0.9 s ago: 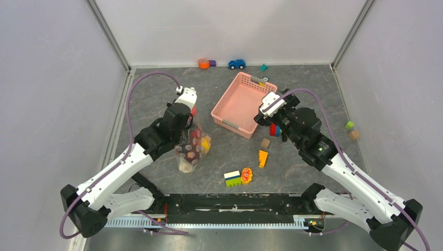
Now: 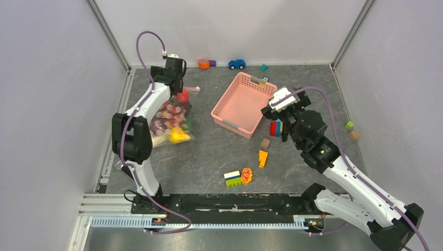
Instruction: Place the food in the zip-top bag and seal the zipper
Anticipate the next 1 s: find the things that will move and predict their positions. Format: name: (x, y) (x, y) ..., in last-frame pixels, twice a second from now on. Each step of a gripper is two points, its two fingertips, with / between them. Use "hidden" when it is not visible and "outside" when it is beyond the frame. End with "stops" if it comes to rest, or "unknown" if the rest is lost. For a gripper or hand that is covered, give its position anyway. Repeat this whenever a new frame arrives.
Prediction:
left gripper: (180, 90)/(173, 89) (175, 64)/(141, 71) (166, 70)/(138, 78)
right gripper: (266, 116)/(294, 103) (274, 106)/(301, 100) (269, 109)/(288, 108)

